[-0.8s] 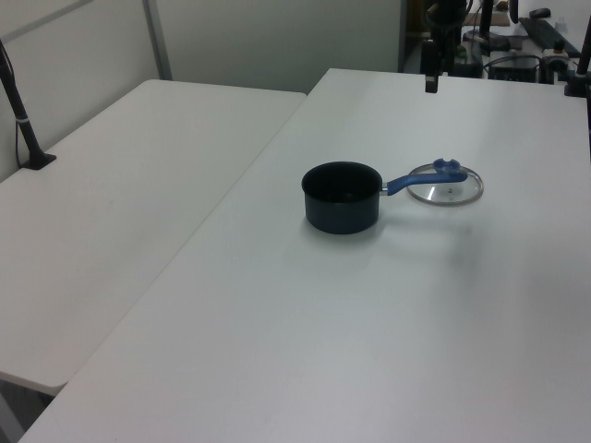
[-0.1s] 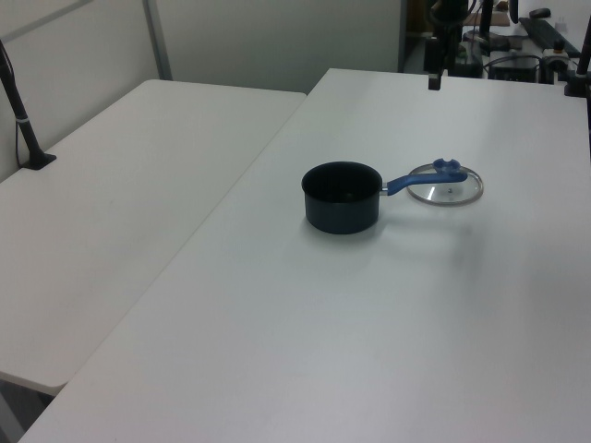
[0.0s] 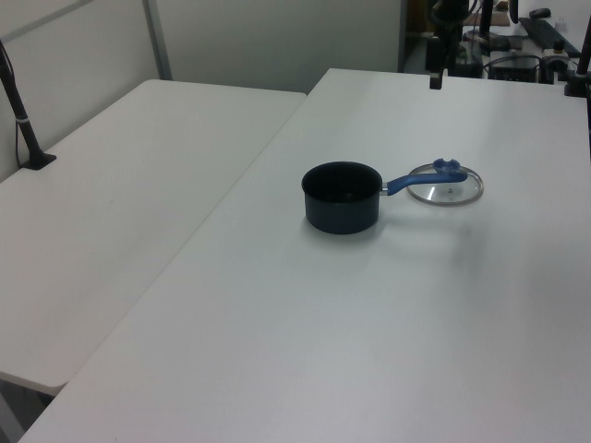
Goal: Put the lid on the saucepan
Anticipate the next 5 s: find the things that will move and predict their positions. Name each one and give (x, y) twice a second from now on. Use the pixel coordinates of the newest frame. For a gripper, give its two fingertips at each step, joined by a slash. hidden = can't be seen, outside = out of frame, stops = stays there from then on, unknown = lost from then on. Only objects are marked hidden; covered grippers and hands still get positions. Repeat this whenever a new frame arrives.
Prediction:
glass lid with blue knob: (446, 183) (446, 183) (446, 183) (446, 183) (446, 183) (440, 163) (431, 141) (390, 127) (351, 157) (348, 167) (345, 166)
gripper: (450, 70)/(437, 89) (479, 83)/(477, 100) (468, 132)/(468, 149) (454, 151)/(455, 169) (447, 161)/(446, 179) (446, 167)/(446, 179) (434, 121)/(432, 132) (393, 108)/(390, 120) (356, 143)/(351, 157) (354, 149)/(349, 163) (350, 145)/(345, 159)

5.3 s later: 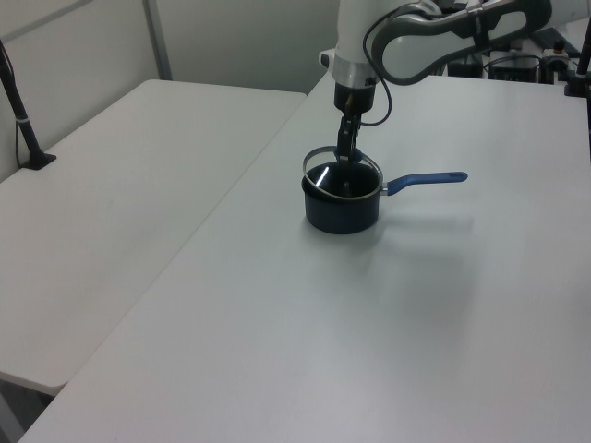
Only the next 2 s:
gripper: (349, 154)/(344, 168) (348, 155)/(342, 171) (350, 132)/(340, 153) (392, 92)/(382, 112) (440, 71)/(428, 90)

